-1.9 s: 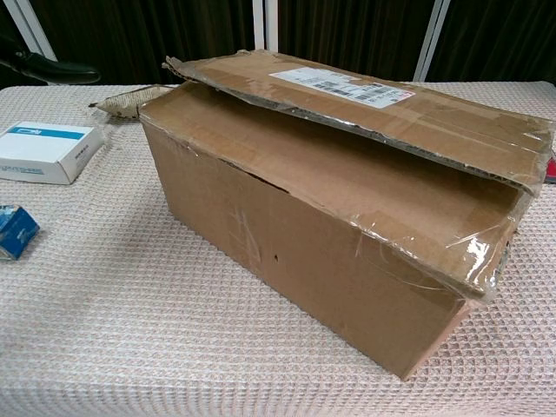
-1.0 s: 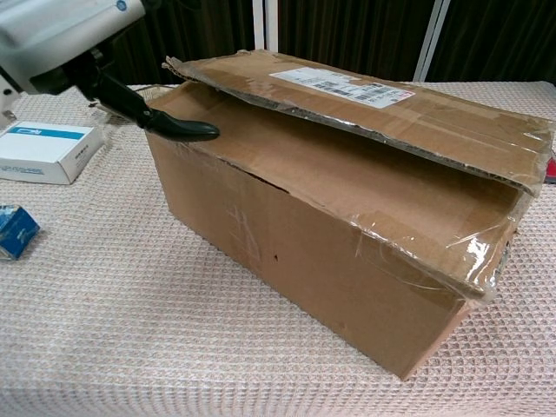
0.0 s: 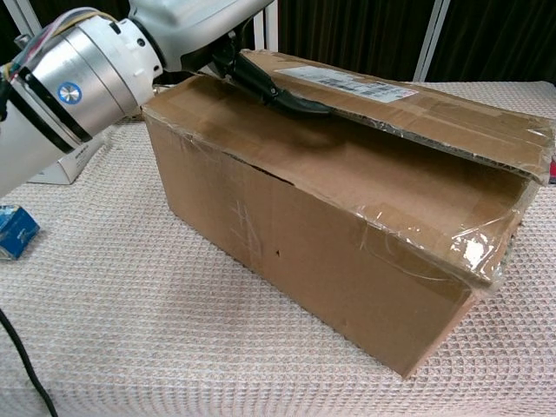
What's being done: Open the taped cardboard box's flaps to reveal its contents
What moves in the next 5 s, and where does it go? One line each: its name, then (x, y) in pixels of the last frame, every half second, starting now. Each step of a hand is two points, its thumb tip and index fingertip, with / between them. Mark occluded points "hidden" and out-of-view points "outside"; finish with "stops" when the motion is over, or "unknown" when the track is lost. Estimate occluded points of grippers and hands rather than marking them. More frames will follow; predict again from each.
brown cardboard box: (335, 189) (335, 190) (334, 191) (334, 191) (334, 191) (334, 191) (331, 191) (316, 190) (313, 186) (315, 176) (308, 174)
left robot hand: (330, 111)/(321, 0) (379, 48)/(368, 0) (408, 10)/(395, 0) outside outside outside (398, 40)/(389, 17) (362, 38)/(357, 13) (344, 33)/(340, 9) (266, 6)/(262, 2) outside

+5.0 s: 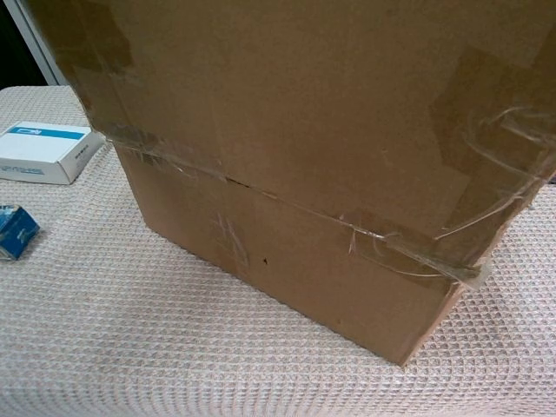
brown cardboard box: (308, 174) (304, 205) (304, 205) (304, 205) (299, 204) (272, 199) (252, 195) (246, 194) stops
right robot hand: outside outside outside (454, 56)/(412, 0) (299, 108)/(207, 2) (220, 63)/(148, 1) (141, 21)/(90, 0) outside outside outside (229, 22)/(207, 2)

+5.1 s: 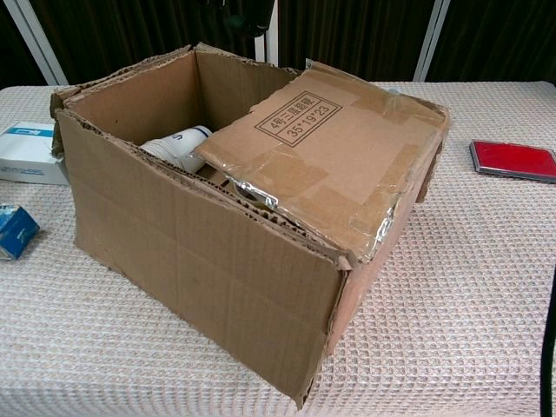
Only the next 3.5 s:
brown cardboard box: (246, 194) (246, 194) (250, 195) (258, 196) stops
right robot hand: (229, 22)/(207, 2) (243, 63)/(242, 97) (257, 48)/(267, 83) (300, 3)/(287, 26) outside outside outside outside

